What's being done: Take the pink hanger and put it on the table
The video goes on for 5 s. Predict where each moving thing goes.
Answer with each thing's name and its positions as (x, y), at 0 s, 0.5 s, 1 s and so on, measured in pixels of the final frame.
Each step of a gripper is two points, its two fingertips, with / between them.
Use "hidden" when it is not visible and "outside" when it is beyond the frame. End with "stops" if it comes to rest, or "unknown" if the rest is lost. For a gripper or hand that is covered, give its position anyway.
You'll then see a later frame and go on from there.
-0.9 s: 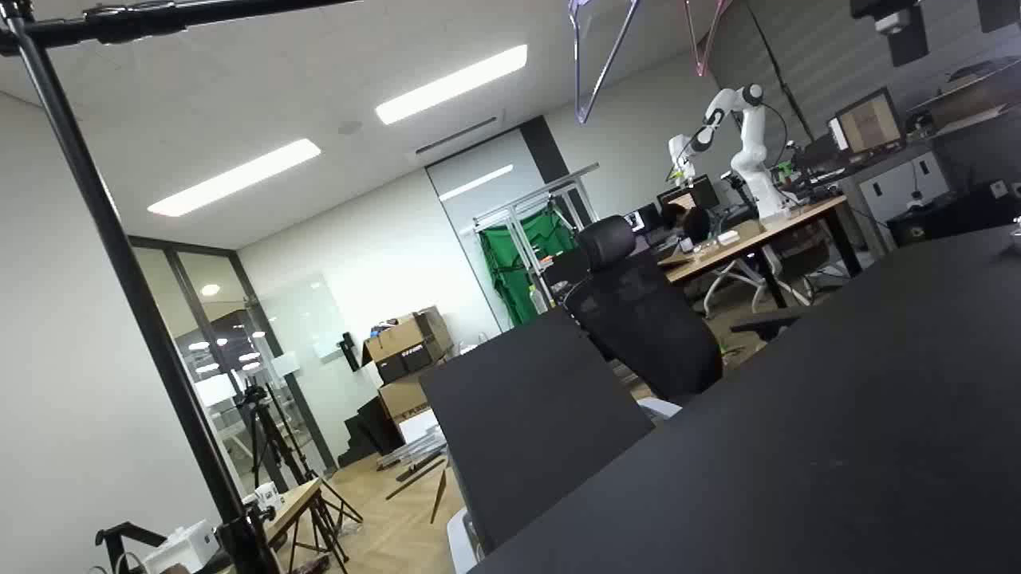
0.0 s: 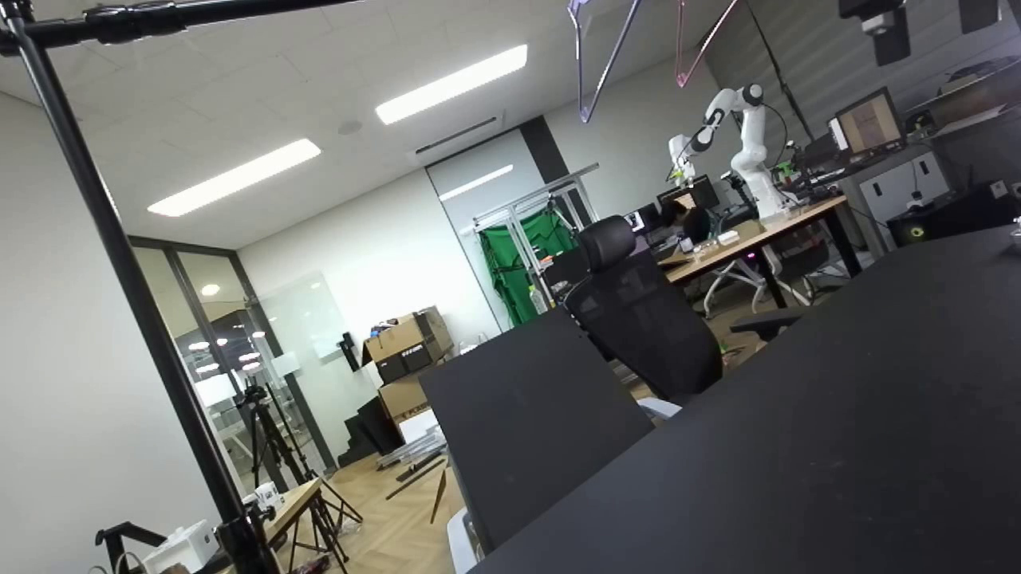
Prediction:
pink hanger: (704, 16) (698, 20) (697, 22) (696, 22) (696, 22) (696, 22) (696, 22) (692, 21) (680, 16) (680, 9) (713, 16)
gripper: (967, 29)/(891, 58) (830, 4)/(770, 27) outside outside outside outside outside outside/(670, 7) (667, 4)/(664, 5) outside outside

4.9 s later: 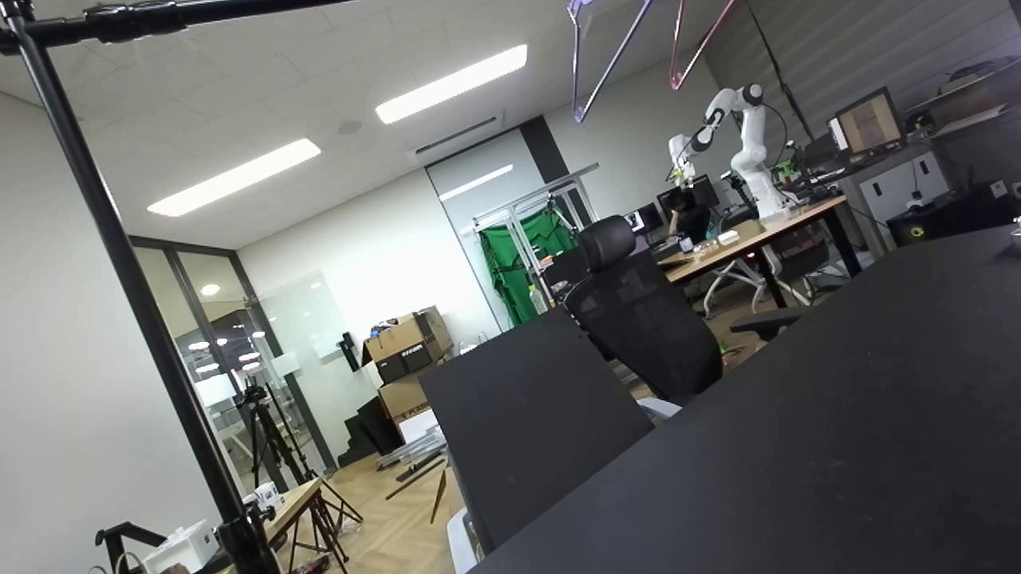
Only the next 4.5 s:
pink hanger: (700, 14) (797, 30) (855, 56) (869, 66) (904, 107) (956, 170) (976, 184) (996, 198) (1007, 218) (1010, 236)
gripper: outside (779, 19)/(775, 21) (814, 71)/(811, 73) (812, 70)/(808, 72) (861, 99)/(858, 102) (918, 201)/(915, 203) (954, 243)/(952, 246) (958, 243)/(955, 246) (980, 259)/(977, 262) (985, 285)/(960, 311)

